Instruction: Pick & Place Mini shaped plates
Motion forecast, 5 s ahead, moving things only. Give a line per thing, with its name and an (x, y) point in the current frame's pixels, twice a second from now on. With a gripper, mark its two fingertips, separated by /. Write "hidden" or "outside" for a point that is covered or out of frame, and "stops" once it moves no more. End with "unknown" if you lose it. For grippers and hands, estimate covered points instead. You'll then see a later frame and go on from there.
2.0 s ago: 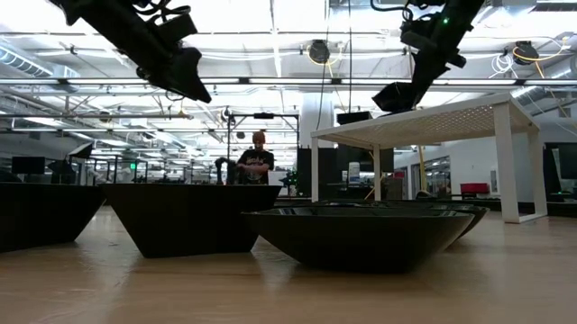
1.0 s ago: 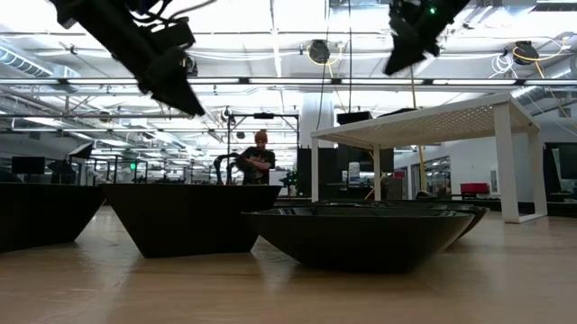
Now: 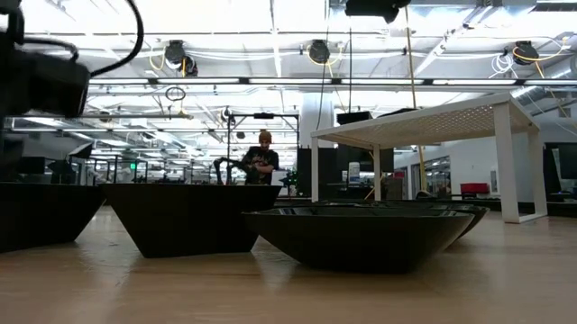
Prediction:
black square mini bowl: (25, 217) (14, 216) (21, 211) (94, 205) (204, 151) (249, 85) (247, 79) (250, 75) (261, 70) (283, 62) (317, 64)
robot's left gripper: outside (2, 236)/(6, 207) (16, 229)/(18, 223) (112, 219)/(113, 218) (226, 146)/(226, 146) (251, 67)/(251, 67) (248, 68)/(249, 68) (253, 63)/(254, 63) (259, 54)/(259, 54) (259, 15)/(269, 13) (177, 50)/(193, 55)
robot's right gripper: (346, 2)/(345, 7) outside outside outside outside/(339, 4) (288, 51)/(292, 52) (265, 59)/(271, 57) (269, 62)/(275, 59) (272, 60)/(272, 60) (273, 63)/(273, 63) (345, 54)/(345, 54)

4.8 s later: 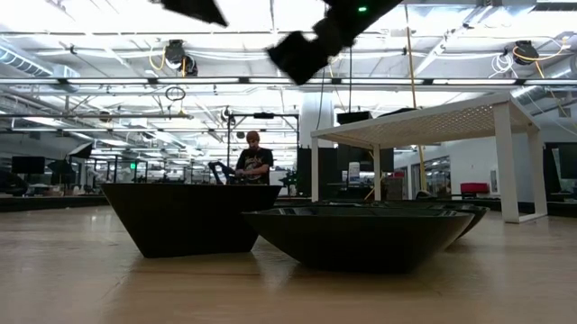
black square mini bowl: (297, 58) (348, 74) (398, 90) (397, 99) (399, 115) stops
robot's left gripper: (210, 22)/(227, 26) (154, 83)/(170, 89) (150, 97)/(165, 100) (159, 92)/(174, 94) (160, 92)/(176, 94) (160, 92)/(175, 94) (162, 94)/(177, 95) (163, 94)/(177, 95) (204, 122)/(205, 108) (179, 177)/(162, 149) (176, 175)/(160, 144)
robot's right gripper: (305, 58)/(305, 58) (383, 73)/(383, 73) (406, 93)/(406, 93) (404, 103)/(404, 103) (402, 102)/(405, 101) (395, 96)/(401, 95) (394, 95)/(399, 94) (377, 82)/(382, 83) (351, 4)/(349, 12) outside outside

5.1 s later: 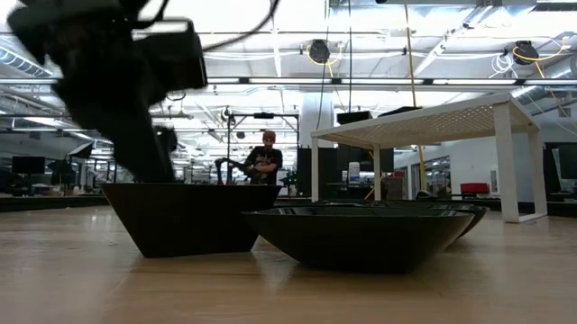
black square mini bowl: (191, 219) (191, 219) (191, 215) (215, 132) (238, 67) (246, 66) (254, 62) (285, 61) (331, 69) (398, 90) (400, 105)
robot's left gripper: (176, 198)/(160, 173) (194, 219)/(181, 204) (199, 201)/(199, 200) (215, 92)/(215, 92) (231, 54)/(231, 54) (239, 53)/(240, 54) (242, 47)/(242, 47) (238, 16)/(248, 20) (182, 73)/(195, 80) (171, 112)/(185, 119) (180, 110)/(193, 115)
robot's right gripper: outside outside outside outside (291, 33)/(296, 36) (262, 56)/(269, 56) (268, 54)/(269, 54) (272, 56)/(272, 56) (358, 67)/(358, 67) (409, 86)/(409, 86) (410, 96)/(412, 96)

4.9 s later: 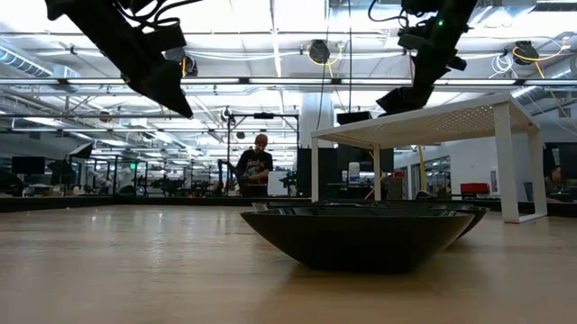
black square mini bowl: (399, 103) (400, 116) stops
black shallow curved mini plate: (311, 217) (311, 217) (311, 217) (311, 217) (311, 217) (311, 217) (276, 120) (259, 53) (263, 39) (263, 40) (265, 31)
robot's left gripper: (180, 109)/(193, 115) (179, 112)/(191, 117) (246, 139)/(252, 123) (294, 217)/(314, 206) (276, 232)/(301, 221) (277, 236)/(283, 233) (259, 125)/(259, 125) (261, 32)/(261, 32) (263, 21)/(264, 21) (264, 20)/(264, 21) (265, 6)/(266, 8)
robot's right gripper: (411, 96)/(412, 97) (393, 75)/(399, 78) outside outside outside outside outside (308, 27)/(315, 31) (287, 28)/(294, 33) (289, 34)/(292, 36) (290, 35)/(290, 35)

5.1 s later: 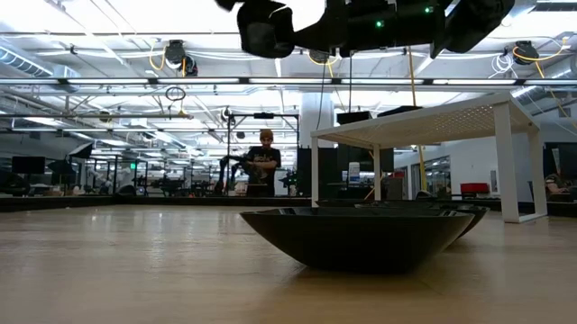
black shallow curved mini plate: (266, 29) (286, 55) (389, 59) (458, 75) (464, 91) (464, 95) stops
black shallow curved mini plate: (348, 209) (348, 209) (348, 209) (348, 209) (348, 209) (348, 209) (348, 209) (348, 209) (348, 209) (346, 208) (339, 179)
robot's left gripper: outside outside (219, 65)/(234, 67) (227, 142)/(232, 140) (232, 143)/(238, 140) (260, 124)/(266, 116) (316, 177)/(325, 174) (322, 211)/(331, 207) (325, 211)/(332, 208) (326, 210)/(329, 209) (322, 165)/(323, 164)
robot's right gripper: (290, 36)/(290, 36) (303, 51)/(303, 51) (407, 44)/(407, 44) (461, 74)/(461, 74) (463, 93)/(463, 93) (445, 87)/(444, 90) (400, 65)/(399, 68) (388, 56)/(388, 59) stops

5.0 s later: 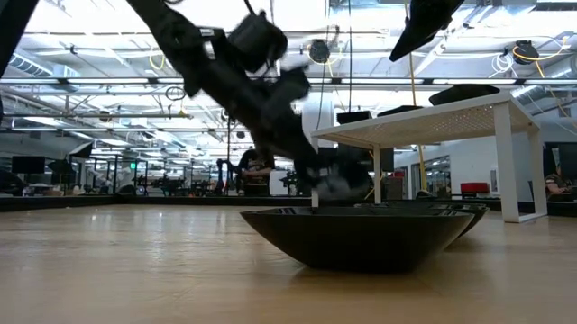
black shallow curved mini plate: (339, 179) (296, 99) (298, 91) (301, 82) (304, 76) (307, 72) (329, 68) (434, 18) (479, 67) (478, 76) (477, 86)
robot's left gripper: (322, 165)/(323, 164) (286, 84)/(286, 84) (291, 69)/(292, 69) (288, 68)/(288, 68) (293, 58)/(293, 58) (300, 44)/(302, 44) outside (208, 29)/(210, 30) (210, 47)/(212, 46) (213, 40)/(216, 40) (213, 40)/(215, 40)
robot's right gripper: (388, 56)/(387, 59) (357, 35)/(356, 40) (317, 72)/(317, 72) (318, 54)/(319, 54) (317, 59)/(317, 59) (317, 59)/(317, 59) (333, 57)/(333, 57) (422, 12)/(422, 12) (452, 56)/(452, 56) (435, 69)/(435, 69) (443, 73)/(441, 72)

